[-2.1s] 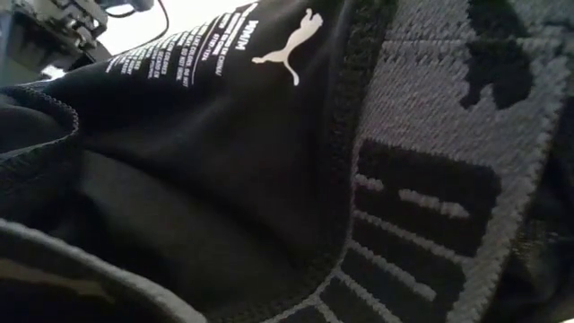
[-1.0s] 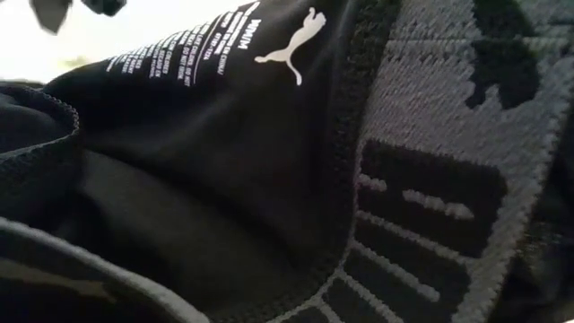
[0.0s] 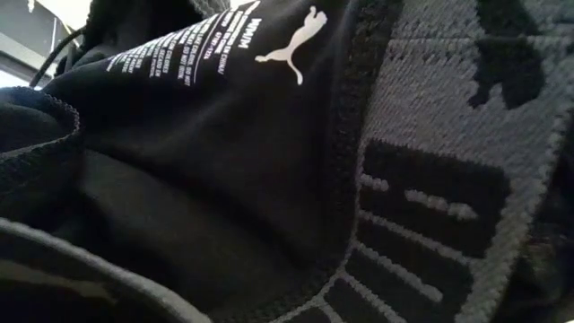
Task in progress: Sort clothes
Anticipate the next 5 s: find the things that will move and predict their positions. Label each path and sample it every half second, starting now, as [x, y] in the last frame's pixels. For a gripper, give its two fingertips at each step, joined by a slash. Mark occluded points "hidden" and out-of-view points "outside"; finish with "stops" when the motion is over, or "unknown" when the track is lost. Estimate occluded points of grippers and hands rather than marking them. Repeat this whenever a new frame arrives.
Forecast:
dark garment: [139, 25] [171, 19] [203, 13] [220, 9] [220, 9] [220, 9] [220, 9] [220, 9] [205, 12] [148, 22] hidden
robot gripper: outside outside outside outside [88, 13]/[91, 2] [102, 7]/[104, 1] [110, 10]/[114, 2] [143, 22]/[151, 4] outside outside outside

